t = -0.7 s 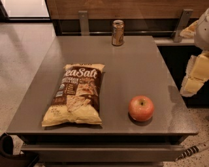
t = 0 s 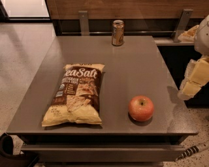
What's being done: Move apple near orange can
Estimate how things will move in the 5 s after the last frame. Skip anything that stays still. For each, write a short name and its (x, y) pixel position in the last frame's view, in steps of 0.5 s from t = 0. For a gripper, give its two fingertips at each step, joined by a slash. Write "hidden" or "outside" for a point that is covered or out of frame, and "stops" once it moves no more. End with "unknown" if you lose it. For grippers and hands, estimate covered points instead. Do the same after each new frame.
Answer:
red apple: (141, 109) (141, 109) (141, 109) (141, 109) (141, 109) (141, 109) (140, 108) (139, 108) (140, 106) (142, 99) (146, 84)
robot gripper: (179, 38)/(181, 98) (173, 59)/(176, 115) (164, 69)/(167, 123) (155, 75)/(158, 127) (150, 80)/(152, 131) (147, 82)/(145, 133) (141, 87)/(138, 126) (135, 92)/(133, 118) (135, 91)/(133, 116) (136, 84)/(134, 109) (140, 69)/(138, 92)

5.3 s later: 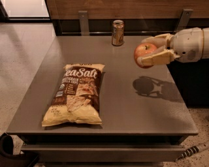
red apple: (146, 56) (150, 33) (154, 19) (151, 20) (145, 21) (143, 27) (140, 33) (138, 37) (136, 41) (134, 42) (134, 42)
robot gripper: (143, 41)/(138, 61) (150, 19)/(141, 35) (156, 7)/(144, 20) (153, 8)/(141, 20) (147, 10)/(136, 21) (145, 18)/(134, 26) (144, 25)/(133, 32) (142, 29)/(131, 36) (139, 33)/(129, 40) (138, 34)/(126, 43) (139, 34)/(124, 45)

